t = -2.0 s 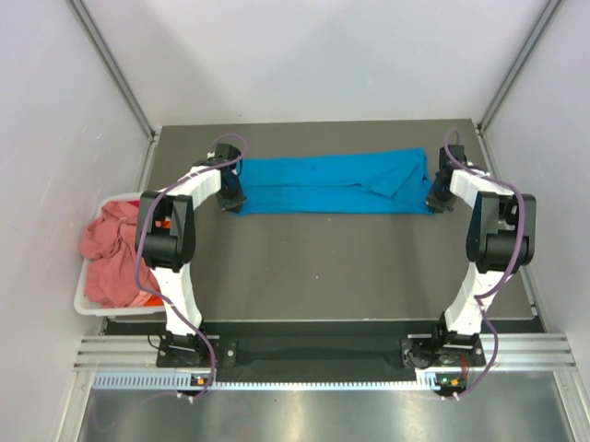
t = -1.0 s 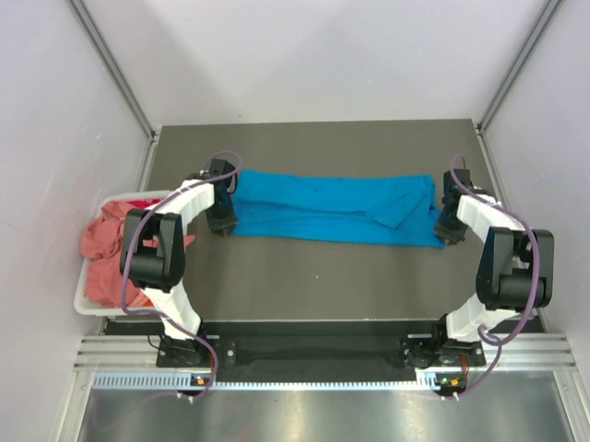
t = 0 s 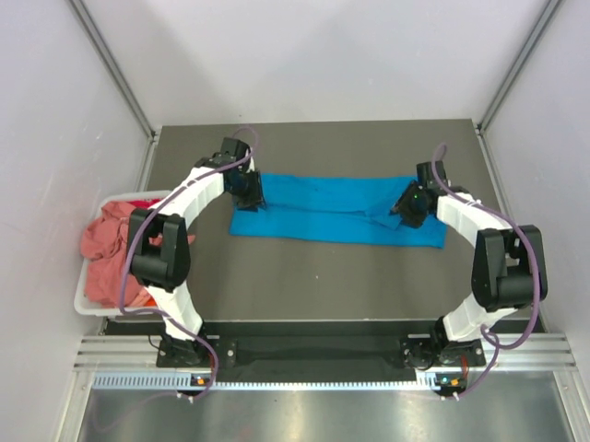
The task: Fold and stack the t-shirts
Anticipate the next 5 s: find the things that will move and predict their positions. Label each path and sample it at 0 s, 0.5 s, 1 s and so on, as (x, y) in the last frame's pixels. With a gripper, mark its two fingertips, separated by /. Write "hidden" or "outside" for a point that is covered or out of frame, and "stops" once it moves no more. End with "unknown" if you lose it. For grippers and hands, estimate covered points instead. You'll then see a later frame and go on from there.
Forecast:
robot's left gripper: (258, 210)/(266, 208) (254, 220)/(261, 218) (253, 218)/(261, 216) (275, 215)/(282, 214) (325, 200)/(332, 200) (347, 196)/(353, 196) (357, 199)/(365, 200) (360, 199)/(367, 199) (365, 200)/(365, 200) stops
robot's right gripper: (392, 214)/(401, 221) (389, 218)/(398, 226) (389, 219)/(390, 220) (370, 204)/(378, 206) (405, 177)/(410, 179) (408, 175)/(413, 176) (409, 180)/(413, 181) (407, 184)/(411, 184) (408, 183)/(408, 183) (408, 181)/(408, 181) (405, 174)/(405, 174)

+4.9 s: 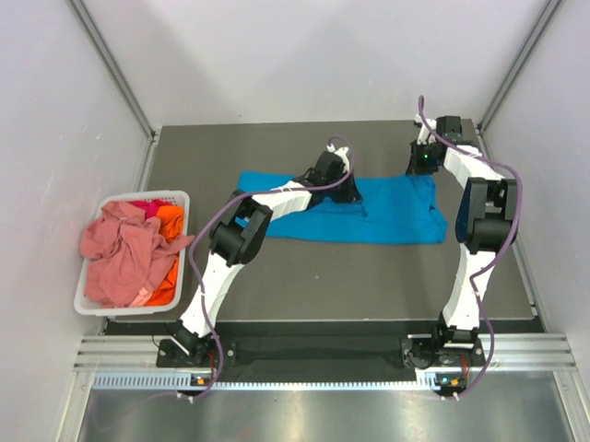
robot's left gripper: (362, 199)/(362, 199) (359, 196)/(359, 196) (358, 197)/(358, 197) (345, 200)/(350, 199) (318, 204)/(324, 204) (277, 220)/(283, 219) (268, 222)/(273, 220) (264, 221)/(269, 220) (262, 187)/(268, 186) (259, 183)/(264, 182) (249, 183)/(254, 181)
robot's right gripper: (406, 174)/(406, 174) (403, 174)/(403, 174) (400, 173)/(401, 173) (409, 178)/(415, 178) (444, 224)/(450, 228) (440, 234)/(445, 238) (447, 238)/(451, 241) (445, 233)/(450, 236) (433, 214)/(439, 218) (427, 179)/(432, 182) (430, 181)/(430, 181)

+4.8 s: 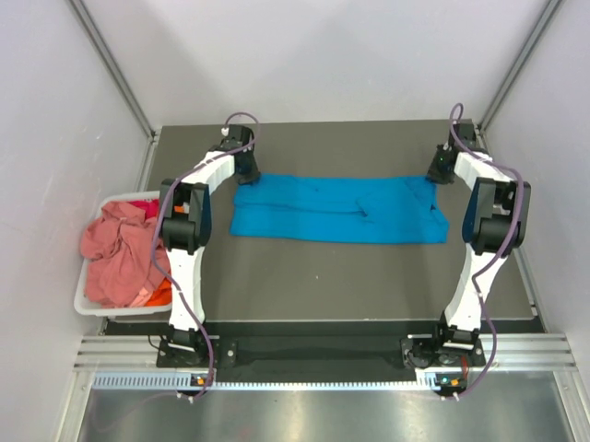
blue t-shirt: (338, 208) (342, 202) (345, 196) stops
robot's left gripper: (252, 183)/(256, 181) (248, 183)/(252, 181) (246, 179)/(251, 177) (244, 221)/(251, 218) (244, 238)/(251, 235) (245, 239)/(249, 238) (253, 221)/(254, 220) (253, 237)/(253, 237) (248, 231)/(253, 229) (248, 235)/(254, 233) (251, 237)/(251, 237)
robot's right gripper: (428, 179)/(431, 180) (431, 174)/(431, 174) (424, 151)/(424, 151) (423, 144)/(430, 149) (425, 160)/(435, 166) (423, 172)/(433, 178) (423, 177)/(432, 183) stops

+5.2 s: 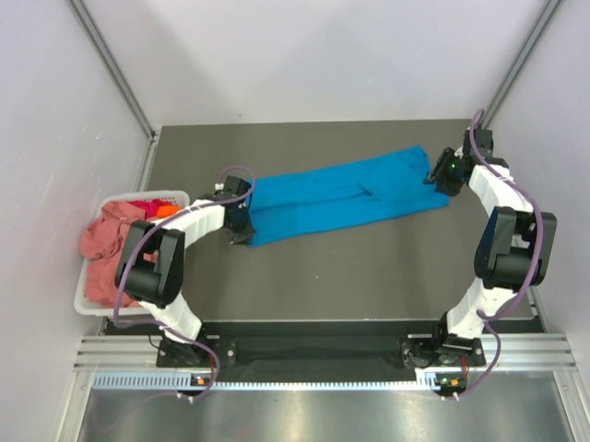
blue t-shirt: (346, 195) (337, 213) (335, 215) (334, 216) (337, 215) (345, 210) (352, 206) (343, 217) (337, 224) (336, 223) (346, 212)
robot's left gripper: (250, 244)/(250, 244) (258, 281)/(258, 281) (255, 265)/(263, 264) (259, 243)/(267, 242) (254, 234)/(262, 233) (253, 230)/(262, 230) (262, 237)/(264, 237) (256, 259)/(256, 259) (251, 278)/(256, 277) (249, 248)/(255, 247) (258, 257)/(266, 257)
robot's right gripper: (425, 183)/(435, 189) (439, 203)/(448, 211) (436, 202)/(443, 208) (439, 196)/(441, 198) (441, 180)/(441, 180) (442, 156)/(447, 160) (440, 170)/(446, 177) (433, 187)/(439, 194) (424, 172)/(430, 179) (413, 160)/(417, 163) (410, 140)/(410, 141)

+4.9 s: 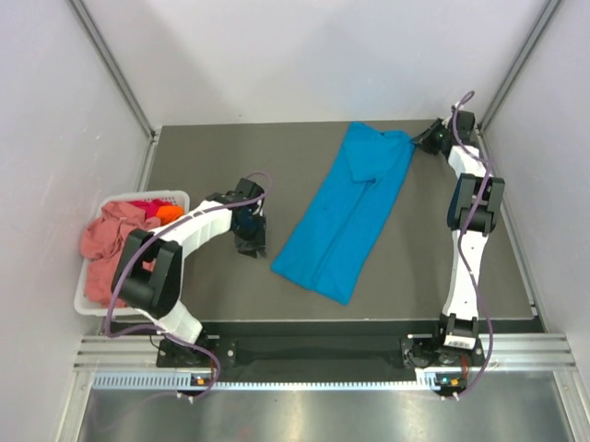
blue t-shirt: (346, 212) (346, 212) (346, 212) (346, 212) (346, 214) (354, 222) (355, 224) (356, 221) (358, 213) (359, 202) (360, 193)
robot's left gripper: (258, 256)/(265, 256) (265, 262)/(273, 261) (271, 265)/(276, 264) (276, 268)/(276, 268) (277, 276)/(277, 276) (293, 297)/(298, 296) (297, 299)/(304, 297) (305, 304)/(305, 304) (322, 275)/(322, 275) (328, 231)/(328, 231) (334, 195)/(334, 195)
robot's right gripper: (410, 141)/(410, 141) (409, 163)/(416, 170) (365, 264)/(375, 270) (344, 297)/(354, 303) (354, 299)/(354, 299) (386, 307)/(386, 307) (392, 310)/(392, 310) (393, 310)/(393, 310) (389, 290)/(389, 290) (386, 242)/(386, 242) (390, 210)/(390, 210)

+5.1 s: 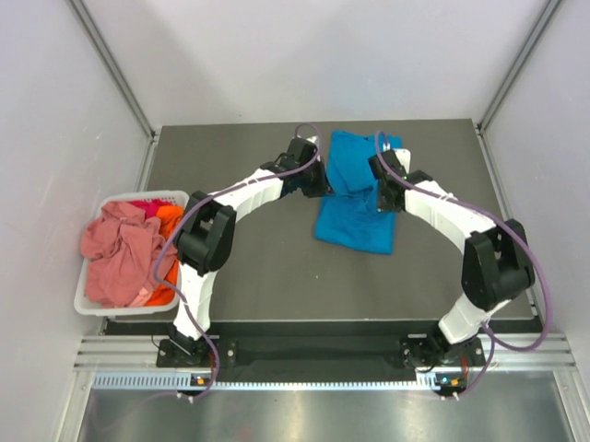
robot's left gripper: (333, 193)/(333, 193) (334, 181)/(334, 181) (332, 175)/(332, 175) (331, 173)/(331, 173) (316, 181)/(322, 179) (315, 208)/(321, 208) (321, 224)/(321, 224) (319, 234)/(321, 234) (337, 178)/(340, 178) (323, 180)/(325, 180) (321, 189)/(325, 188)
robot's right gripper: (391, 207)/(391, 207) (395, 195)/(395, 195) (397, 192)/(397, 192) (395, 186)/(395, 186) (390, 195)/(398, 195) (386, 228)/(394, 229) (392, 237)/(392, 237) (399, 241)/(403, 242) (398, 192)/(400, 192) (403, 190)/(404, 190) (404, 199)/(406, 199)

